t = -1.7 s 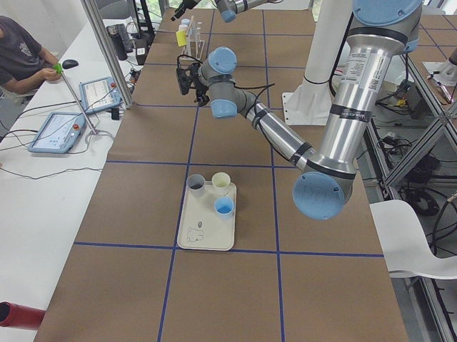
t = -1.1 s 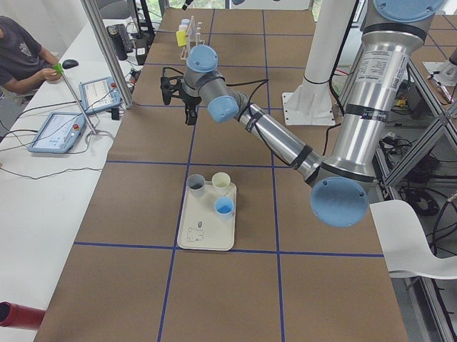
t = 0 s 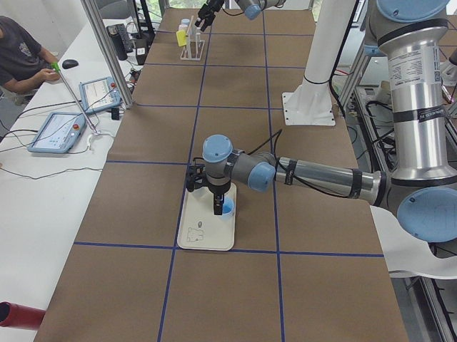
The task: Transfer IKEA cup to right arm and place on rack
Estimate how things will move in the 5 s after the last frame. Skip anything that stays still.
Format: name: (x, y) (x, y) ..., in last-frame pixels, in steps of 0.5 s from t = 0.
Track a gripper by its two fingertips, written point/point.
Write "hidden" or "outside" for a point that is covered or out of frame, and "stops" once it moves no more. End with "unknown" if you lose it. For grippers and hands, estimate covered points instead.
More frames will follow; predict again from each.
blue cup: (224, 208) (224, 208) (224, 208) (224, 208) (224, 208) (222, 208) (218, 207) (198, 196) (178, 181) (177, 148) (175, 116)
robot's left gripper: (219, 211)/(221, 190) (222, 221)/(224, 200) (226, 220)/(227, 200) (222, 222)/(224, 202) (220, 228)/(222, 208) (220, 222)/(221, 214) (219, 216)/(219, 215) (202, 212)/(202, 211) (172, 179)/(172, 179) (162, 138)/(162, 138) (175, 112)/(175, 112)
robot's right gripper: (196, 27)/(201, 32) (199, 30)/(204, 35) (200, 30)/(205, 35) (200, 30)/(204, 35) (200, 30)/(205, 36) (200, 31)/(205, 36) (200, 32)/(205, 37) (200, 32)/(204, 37) (200, 32)/(204, 37) (201, 33)/(205, 38) (203, 35)/(207, 41)

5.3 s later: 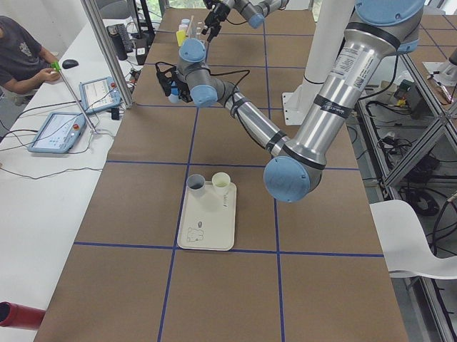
blue cup: (174, 95) (183, 80) (193, 65) (202, 50) (205, 46) (208, 44) (209, 43) (211, 43) stops
robot's left gripper: (180, 99)/(180, 98) (189, 78)/(189, 77) (200, 67)/(200, 66) (210, 55)/(209, 55) (214, 51)/(214, 50) (215, 51)/(215, 50) (218, 50)/(218, 49) (218, 49)/(218, 49) (218, 47)/(218, 47) stops
robot's right gripper: (203, 36)/(208, 43) (204, 32)/(209, 42) (206, 28)/(212, 41) (209, 29)/(215, 43) (208, 30)/(214, 45) (208, 31)/(215, 46) stops

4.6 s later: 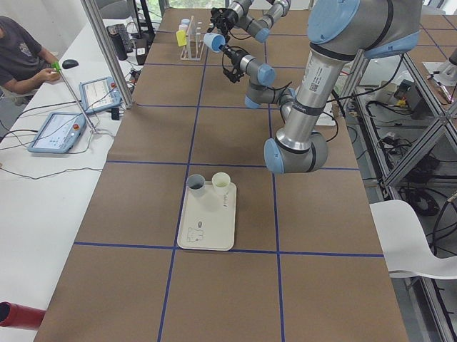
blue cup: (214, 41) (213, 42) (213, 42) (211, 40) (205, 36) (196, 33) (189, 29) (191, 23) (193, 16) (195, 10) (197, 13)
robot's left gripper: (220, 47)/(220, 47) (221, 46)/(221, 45) (222, 47)/(219, 44) (226, 51)/(217, 39) (226, 51)/(217, 39) (222, 56)/(217, 40) (218, 67)/(214, 49) (209, 75)/(205, 56) (207, 81)/(203, 63) (208, 86)/(204, 68) (209, 87)/(204, 69)
robot's right gripper: (209, 34)/(215, 49) (208, 35)/(215, 50) (208, 38)/(213, 49) (207, 37)/(211, 48) (198, 31)/(202, 42) (191, 31)/(193, 39) (184, 27)/(187, 31) (182, 22)/(185, 20) (186, 12)/(188, 7) (192, 12)/(193, 6) (194, 14)/(195, 8)

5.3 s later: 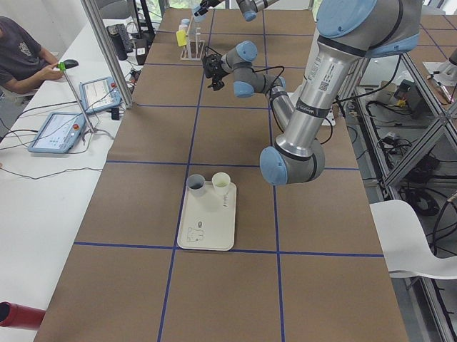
blue cup: (198, 14) (198, 15) (198, 16) (199, 19) (200, 23) (200, 27) stops
robot's left gripper: (209, 87)/(205, 69) (209, 87)/(205, 69) (209, 86)/(205, 68) (210, 86)/(205, 68) (210, 86)/(206, 68) (210, 86)/(206, 68) (205, 91)/(201, 73) (201, 119)/(200, 102) (202, 147)/(203, 131) (194, 173)/(197, 156) (188, 194)/(192, 177)
robot's right gripper: (195, 16)/(196, 10) (195, 18)/(196, 12) (195, 20)/(197, 14) (196, 20)/(197, 14) (196, 21)/(198, 13) (195, 20)/(197, 12) (199, 16)/(199, 10) (200, 17)/(200, 16) (200, 29)/(203, 33) (203, 44)/(206, 47) (204, 50)/(208, 54)

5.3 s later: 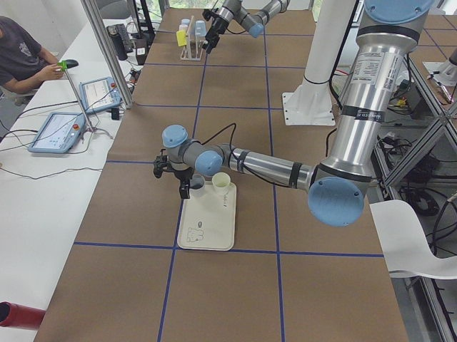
grey cup: (196, 185) (196, 185) (196, 185) (191, 181) (184, 176) (179, 172) hidden hidden (174, 77) (182, 70) (196, 59)
robot's left gripper: (188, 198)/(191, 180) (189, 201)/(192, 183) (192, 200)/(193, 185) (195, 192)/(195, 192) (191, 188)/(191, 188) (172, 168)/(172, 167) (168, 138)/(168, 137) (174, 115)/(174, 114) (180, 92)/(180, 91) (194, 75)/(193, 75) (205, 64)/(205, 64)
robot's right gripper: (204, 50)/(208, 54) (204, 51)/(208, 54) (204, 51)/(208, 55) (204, 51)/(208, 55) (204, 50)/(208, 54) (204, 50)/(208, 54) (204, 48)/(208, 53) (204, 43)/(209, 51) (205, 37)/(211, 48) (206, 33)/(213, 46) (207, 33)/(214, 46)

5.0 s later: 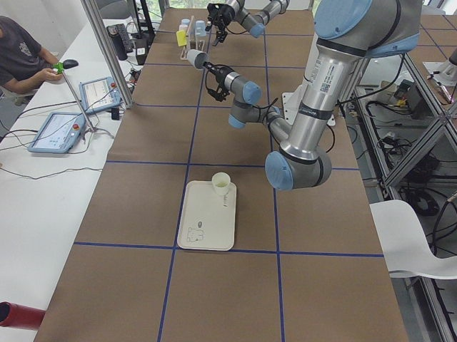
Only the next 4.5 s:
grey cup: (197, 58) (202, 53) (206, 50) (209, 49) (211, 48) (212, 46) stops
robot's left gripper: (206, 63)/(206, 63) (211, 57)/(211, 57) (214, 55)/(214, 55) (216, 54)/(216, 54) (219, 53)/(219, 53) (219, 51)/(219, 51) stops
robot's right gripper: (207, 33)/(214, 46) (207, 36)/(214, 49) (207, 37)/(213, 51) (206, 38)/(213, 51) (206, 38)/(213, 51) (206, 38)/(213, 52) (206, 38)/(213, 52) (206, 38)/(213, 52) (206, 39)/(212, 52) (205, 43)/(210, 52)

